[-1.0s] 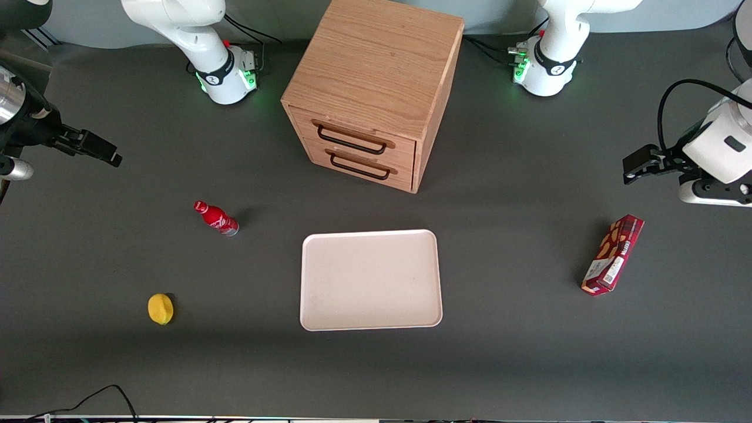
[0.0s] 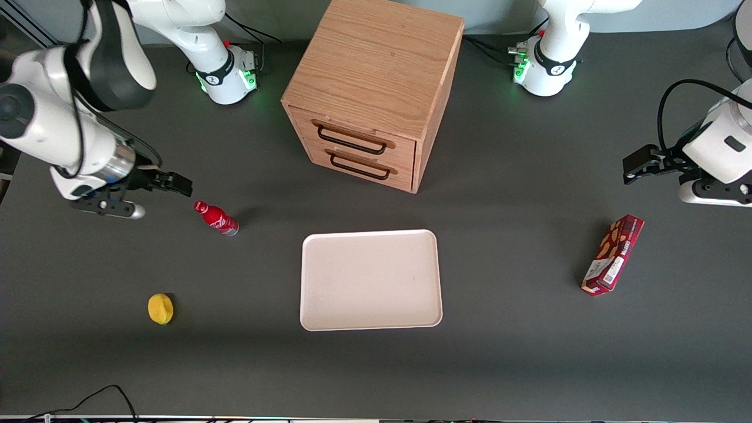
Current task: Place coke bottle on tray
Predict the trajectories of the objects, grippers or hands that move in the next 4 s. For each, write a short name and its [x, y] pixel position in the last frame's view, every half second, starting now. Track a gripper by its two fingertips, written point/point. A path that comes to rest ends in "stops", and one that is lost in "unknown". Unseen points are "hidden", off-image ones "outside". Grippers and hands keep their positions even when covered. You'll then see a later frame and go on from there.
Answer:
red coke bottle: [217, 219] [217, 219] [217, 219] [226, 232] [239, 253] [270, 282] [304, 305] [309, 309] [309, 309]
left gripper: [189, 194]/[192, 183] [205, 207]/[209, 196] [209, 212]/[213, 202] [212, 228]/[216, 218] [220, 255]/[225, 244] [251, 288]/[256, 276] [291, 310]/[297, 299] [273, 287]/[279, 276] [209, 217]/[215, 204]

